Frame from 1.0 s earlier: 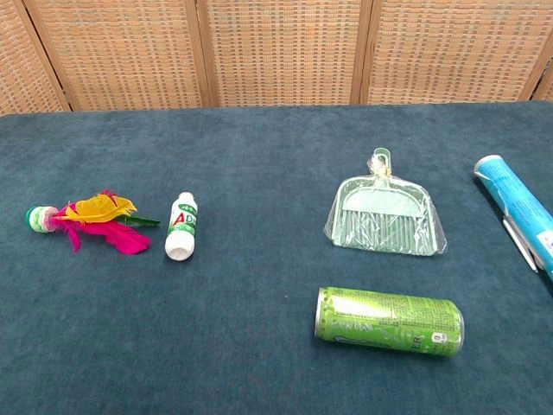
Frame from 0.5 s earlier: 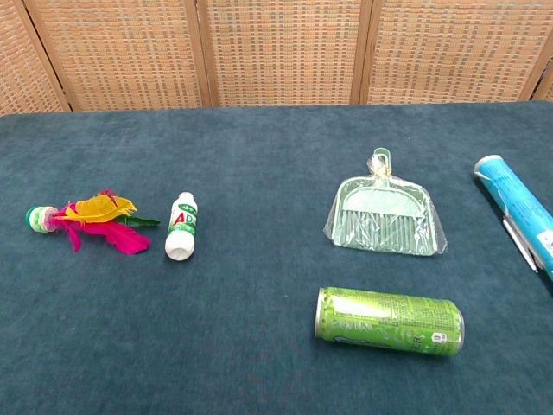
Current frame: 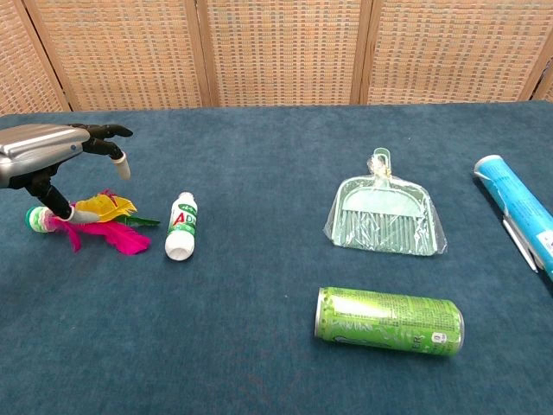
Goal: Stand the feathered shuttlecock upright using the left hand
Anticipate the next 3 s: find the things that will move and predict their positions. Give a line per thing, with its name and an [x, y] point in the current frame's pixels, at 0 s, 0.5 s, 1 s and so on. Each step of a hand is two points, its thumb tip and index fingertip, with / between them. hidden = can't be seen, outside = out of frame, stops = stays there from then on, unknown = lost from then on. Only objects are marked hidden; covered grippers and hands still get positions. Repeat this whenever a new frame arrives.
colorful feathered shuttlecock: [92, 221] [92, 221] [96, 215] [104, 190] [109, 175] [99, 183] [92, 182]
left robot hand: [97, 217]/[126, 176] [117, 208]/[125, 197] [123, 205]/[125, 197] [101, 164]/[101, 157] [74, 134]/[74, 127] [55, 158]/[68, 129] [28, 183]/[61, 122]

